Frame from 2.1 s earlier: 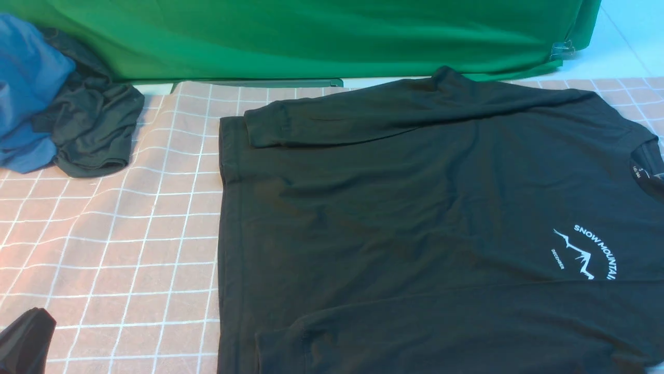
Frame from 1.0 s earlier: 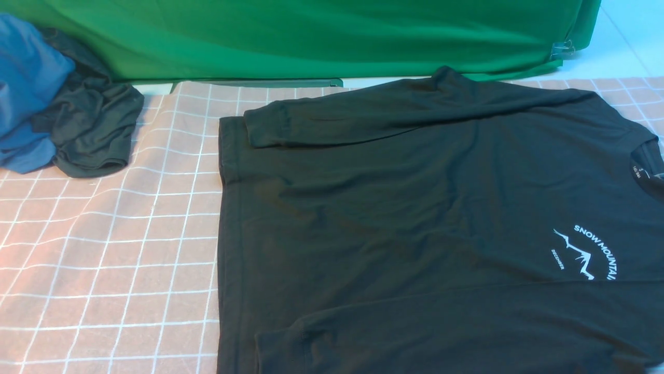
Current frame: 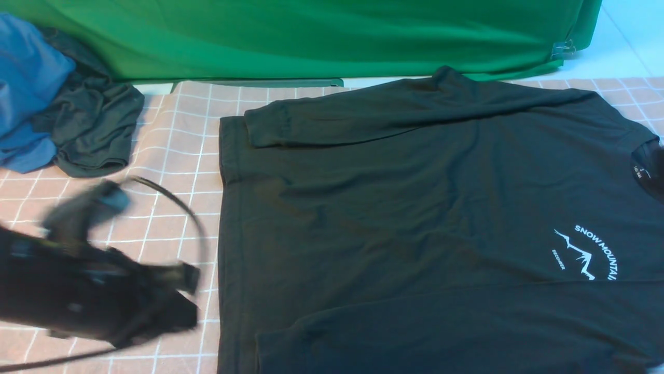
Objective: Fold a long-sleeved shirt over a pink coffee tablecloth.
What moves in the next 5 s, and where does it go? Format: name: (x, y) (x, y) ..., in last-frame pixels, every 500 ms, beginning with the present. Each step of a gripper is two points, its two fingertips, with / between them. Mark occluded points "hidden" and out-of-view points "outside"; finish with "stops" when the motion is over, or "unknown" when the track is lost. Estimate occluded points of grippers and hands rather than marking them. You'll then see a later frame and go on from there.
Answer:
dark long-sleeved shirt: (441, 241) (441, 241) (441, 241) (441, 241) (439, 238) (436, 232) (433, 227) stops
robot's left gripper: (187, 315)/(187, 315) (261, 351)/(267, 351) (255, 327)/(294, 336) (272, 345)/(276, 346) (298, 201)/(302, 202) (278, 120)/(282, 120) (278, 106)/(281, 107) (275, 100)/(279, 102) (231, 132)/(257, 137) (244, 367)/(248, 367) outside
robot's right gripper: outside (584, 226)/(587, 224) (585, 231)/(588, 228) (585, 231)/(588, 228) (583, 222)/(586, 219) (581, 216)/(584, 213) stops

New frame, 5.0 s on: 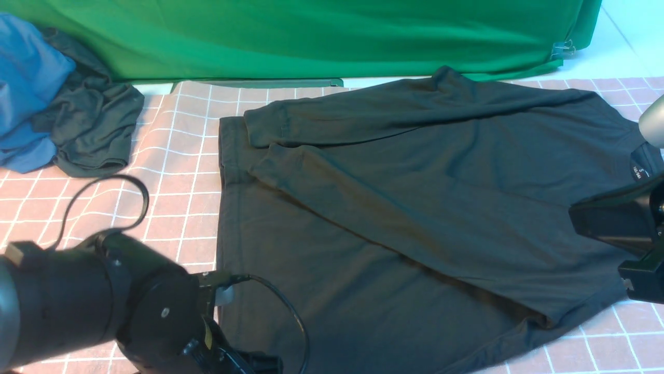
dark long-sleeved shirt: (432, 224) (432, 224) (409, 246) (402, 251) (402, 251) (402, 251) (402, 251) (402, 251) (401, 251) (398, 255) (395, 260)
robot's left gripper: outside outside outside outside (138, 206)/(148, 203) (186, 117)/(198, 114) (208, 146)/(239, 140) (230, 140)/(233, 140) (229, 89)/(232, 88) (196, 131)/(200, 130) (171, 225)/(175, 224)
robot's right gripper: (580, 216)/(585, 212) (579, 215)/(585, 211) (579, 215)/(585, 211) (577, 225)/(584, 220) (577, 226)/(584, 220) (577, 226)/(584, 220) (577, 226)/(584, 220) (577, 225)/(584, 219) (577, 225)/(584, 219) (597, 214)/(605, 207) (600, 211)/(608, 205)

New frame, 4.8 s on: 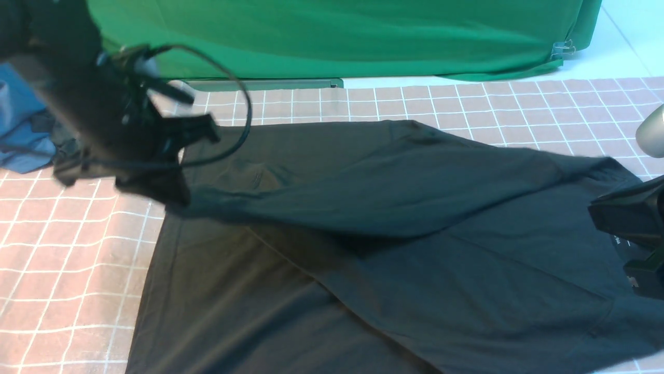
robot's left gripper: (177, 200)/(181, 199) (172, 259)/(176, 257) (130, 308)/(165, 300) outside outside outside outside outside (94, 367)/(99, 365) (86, 345)/(91, 344) outside
robot's right gripper: (600, 212)/(607, 206) (599, 211)/(608, 204) (597, 204)/(606, 197) (591, 183)/(600, 176) (589, 175)/(599, 167) (604, 220)/(611, 215) (610, 319)/(628, 310) (581, 342)/(617, 321) (619, 325)/(622, 323) (662, 335)/outside outside

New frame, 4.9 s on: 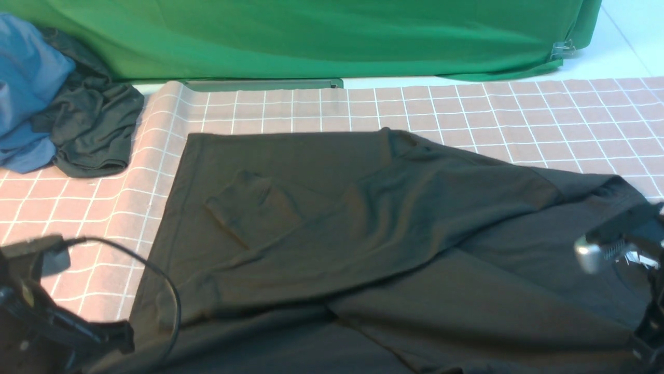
dark long-sleeved shirt: (390, 269) (390, 271) (390, 272) (390, 272) (388, 271) (381, 237) (388, 212) (388, 202) stops
robot's left gripper: outside outside outside outside (82, 371)/(88, 370) (80, 280)/(85, 278) (137, 149)/(141, 147) (169, 132)/(172, 130) stops
robot's right gripper: outside outside outside outside outside/(605, 370) (644, 311)/(647, 307) (595, 188)/(598, 186) (545, 163)/(549, 159) (501, 138)/(510, 134) (403, 182)/(405, 181) (410, 123)/(411, 123)

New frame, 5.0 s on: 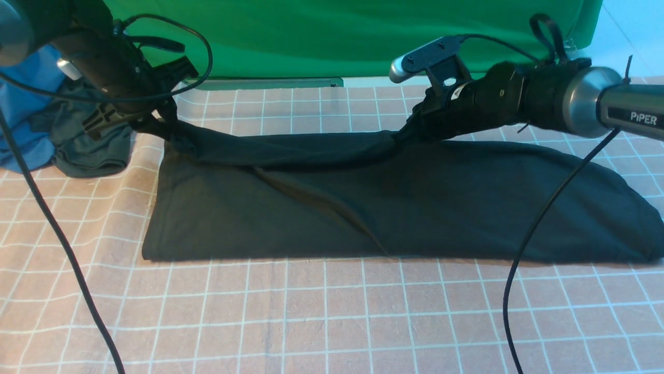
robot's left gripper: (172, 134)/(176, 131) (163, 125)/(197, 105) (276, 156)/(277, 156) (286, 176)/(287, 176) (275, 129)/(276, 128) (247, 113)/(248, 113) (227, 221)/(228, 221) (228, 244)/(229, 244) (228, 242)/(229, 242) (228, 244)/(229, 244) (225, 233)/(226, 232)
robot's right gripper: (410, 123)/(411, 123) (414, 99)/(416, 97) (416, 96)/(418, 94) (416, 96)/(418, 95) (424, 106)/(426, 105) (521, 107)/(528, 104) (493, 145)/(514, 135) (490, 131)/(506, 123) (472, 150)/(475, 148) (519, 126)/(546, 112) (662, 202)/outside

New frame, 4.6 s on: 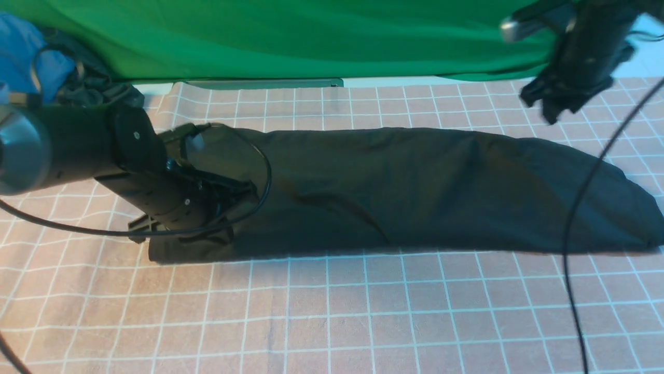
dark long-sleeved shirt: (391, 193) (391, 193) (391, 193) (391, 193) (391, 193) (391, 193) (391, 193) (376, 202) (376, 202) (376, 203) (378, 208)
robot's left gripper: (228, 237)/(229, 237) (225, 233)/(226, 232) (225, 232)/(226, 232) (223, 242)/(224, 242) (186, 232)/(188, 232) (139, 217)/(168, 209) (155, 255)/(186, 245) (127, 251)/(131, 250) (119, 253)/(123, 252) (120, 250)/(124, 249) (118, 256)/(122, 255)
robot's right gripper: (548, 118)/(570, 107) (656, 213)/outside (639, 219)/(651, 220) outside outside (660, 204)/outside (657, 203)/outside (656, 204)/outside (619, 217)/outside (630, 245)/(636, 245) outside

